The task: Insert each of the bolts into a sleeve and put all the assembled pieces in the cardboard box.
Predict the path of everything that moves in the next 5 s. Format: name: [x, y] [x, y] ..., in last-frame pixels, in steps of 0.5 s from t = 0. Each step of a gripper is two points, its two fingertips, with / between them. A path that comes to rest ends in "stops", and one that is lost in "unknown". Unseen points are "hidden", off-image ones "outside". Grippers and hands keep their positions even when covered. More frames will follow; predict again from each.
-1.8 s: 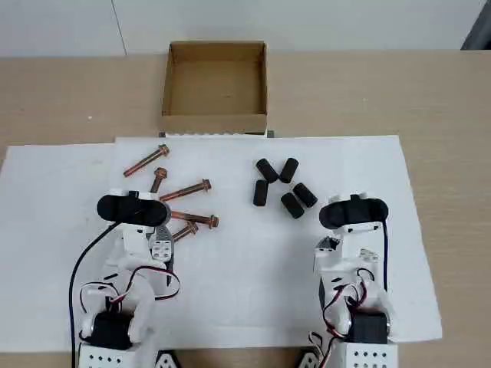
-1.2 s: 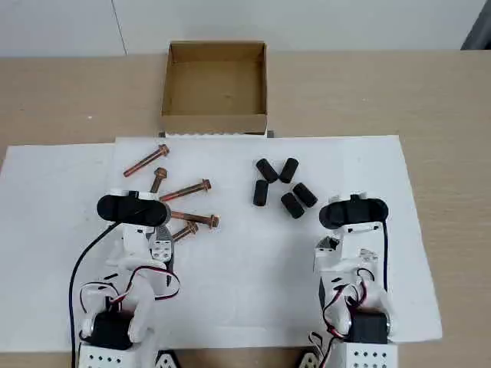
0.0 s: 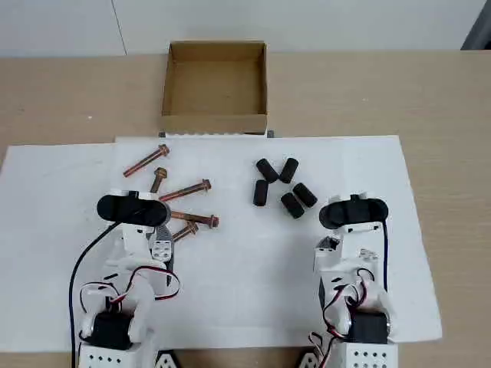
left gripper: [160, 204]/[166, 204] [160, 204]/[166, 204] [160, 204]/[166, 204] [159, 203]/[165, 203] [158, 202]/[165, 202] [151, 196]/[158, 197] [143, 183]/[150, 184] [145, 182]/[151, 184] [151, 190]/[157, 191] [141, 193]/[147, 194] [135, 195]/[141, 195]
right gripper: [329, 229]/[335, 228] [329, 229]/[335, 228] [329, 229]/[335, 228] [329, 229]/[335, 228] [329, 229]/[335, 228] [329, 229]/[335, 228] [329, 229]/[335, 228] [331, 226]/[337, 225] [335, 222]/[342, 221] [336, 204]/[344, 203] [308, 196]/[322, 191]

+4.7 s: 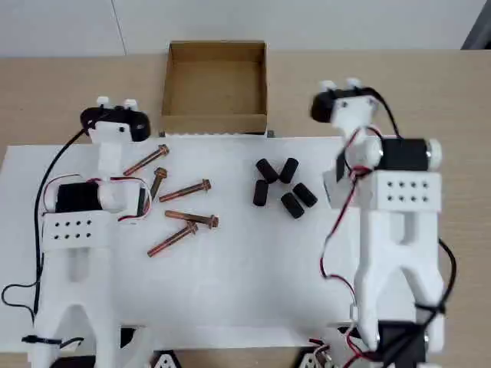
black sleeve: [292, 205] [292, 205] [292, 205] [292, 205] [292, 205] [298, 201] [312, 197] [338, 206] stops
left gripper: [134, 194]/[140, 195] [135, 195]/[142, 196] [136, 195]/[142, 196] [136, 195]/[142, 195] [136, 195]/[142, 195] [136, 194]/[143, 195] [141, 188]/[150, 192] [165, 169]/[176, 181] [174, 167]/[187, 183] [183, 173]/[196, 190] [187, 179]/[198, 196]
right gripper: [335, 194]/[344, 192] [290, 197]/[307, 190] [279, 203]/[301, 192] [281, 207]/[302, 196] [284, 209]/[300, 199] [291, 204]/[304, 196] [304, 200]/[318, 192] [330, 207]/[345, 201] stops

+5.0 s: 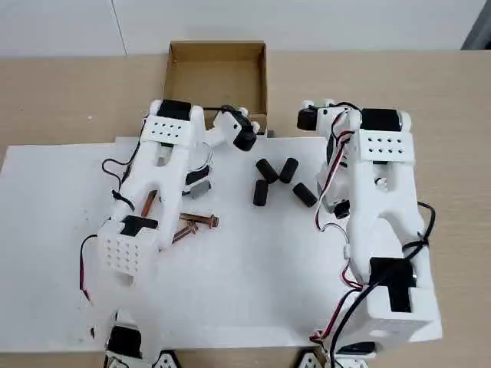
black sleeve: [341, 206] [341, 206] [341, 206] hidden hidden [315, 204] [280, 203] [261, 210] hidden [261, 222] [242, 226]
copper-coloured bolt: [186, 191] [186, 191] [186, 191] hidden [192, 135] [188, 165] [182, 184] [181, 205] [183, 205] [183, 205] [202, 199]
left gripper: [187, 179]/[198, 196] [189, 185]/[196, 193] [192, 178]/[197, 185] [197, 144]/[203, 150] [191, 127]/[199, 131] [183, 157]/[194, 160] [174, 175]/[190, 174] [166, 194]/[182, 189] [167, 195]/[183, 189] [167, 195]/[183, 189] [188, 189]/[203, 183]
right gripper: [332, 208]/[348, 202] [332, 208]/[348, 202] [333, 205]/[349, 199] [339, 198]/[355, 194] [337, 214]/[353, 211] [306, 204]/[323, 200] [269, 201]/[287, 195] [249, 206]/[266, 199] [249, 207]/[266, 199] [251, 224]/[268, 215] [233, 229]/[249, 219]

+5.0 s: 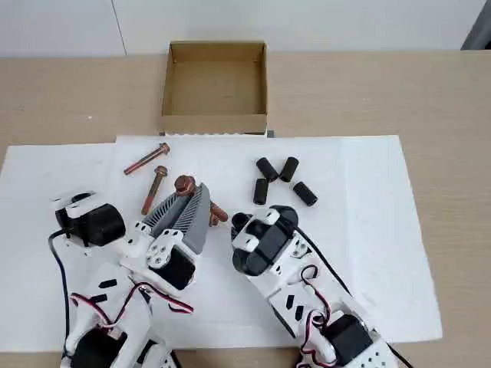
black sleeve: [242, 226] [236, 232] [236, 231] hidden hidden hidden [252, 225] [275, 215] [260, 158] [256, 131] [252, 104]
copper-coloured bolt: [202, 199] [210, 205] [214, 208] [227, 231] [231, 231] [235, 231] [252, 222] [275, 214] [260, 156] [256, 129] [251, 102]
left gripper: [188, 189]/[203, 183] [196, 192]/[210, 188] [199, 195]/[213, 191] [215, 220]/[232, 220] [214, 218]/[236, 224] [208, 211]/[229, 220] [181, 198]/[187, 199] [154, 199]/[160, 199] [161, 203]/[167, 204] [163, 204]/[169, 205] [165, 205]/[171, 206]
right gripper: [233, 229]/[249, 219] [226, 232]/[242, 221] [226, 232]/[242, 220] [225, 232]/[241, 220] [225, 230]/[242, 219] [228, 229]/[244, 218] [242, 223]/[259, 215] [265, 215]/[282, 209] [249, 162]/[268, 156] [246, 134]/[263, 129] [243, 106]/[259, 101]

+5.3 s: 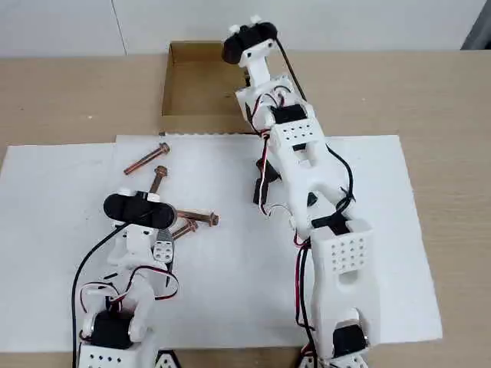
black sleeve: [249, 87] [240, 97] [245, 97] stops
copper-coloured bolt: [249, 86] [241, 95] [245, 95] stops
left gripper: [166, 205]/[173, 206] [166, 205]/[173, 206] [166, 205]/[173, 206] [166, 205]/[173, 206] [166, 205]/[173, 206] [166, 205]/[173, 206] [166, 205]/[173, 206] [166, 205]/[173, 206] [167, 205]/[173, 206] [157, 209]/[163, 210] [139, 183]/[145, 185]
right gripper: [242, 90]/[256, 84] [239, 91]/[259, 84] [255, 103]/[275, 96] [278, 142]/[298, 134] [288, 175]/[308, 165] [292, 195]/[312, 184] [298, 199]/[312, 189] [293, 187]/[307, 178] [303, 185]/[319, 179] [331, 215]/[347, 210] [346, 234]/[362, 229]

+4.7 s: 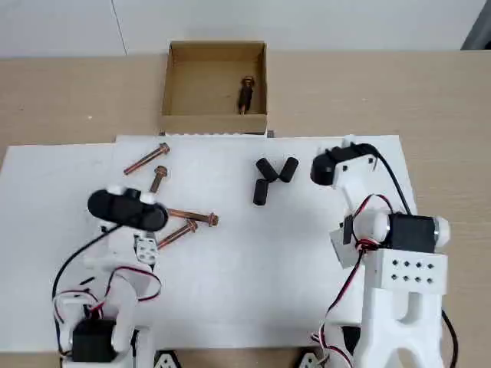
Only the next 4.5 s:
copper-coloured bolt: [154, 190] [154, 190] [154, 190] [154, 190] [154, 190] [153, 189] [151, 188] [150, 183] [153, 165] [156, 158]
left gripper: [150, 211]/[156, 212] [136, 170]/[143, 172] [142, 154]/[152, 158] [148, 158]/[161, 166] [150, 169]/[165, 178] [151, 175]/[166, 184] [149, 175]/[161, 181] [149, 171]/[157, 176] [152, 154]/[161, 157] [154, 147]/[164, 150]
right gripper: [344, 234]/[361, 228] [346, 234]/[362, 229] [346, 233]/[362, 227] [344, 232]/[361, 226] [344, 232]/[360, 227] [344, 233]/[360, 228] [344, 234]/[360, 229] [344, 234]/[361, 229] [348, 228]/[365, 224] [354, 220]/[371, 221]

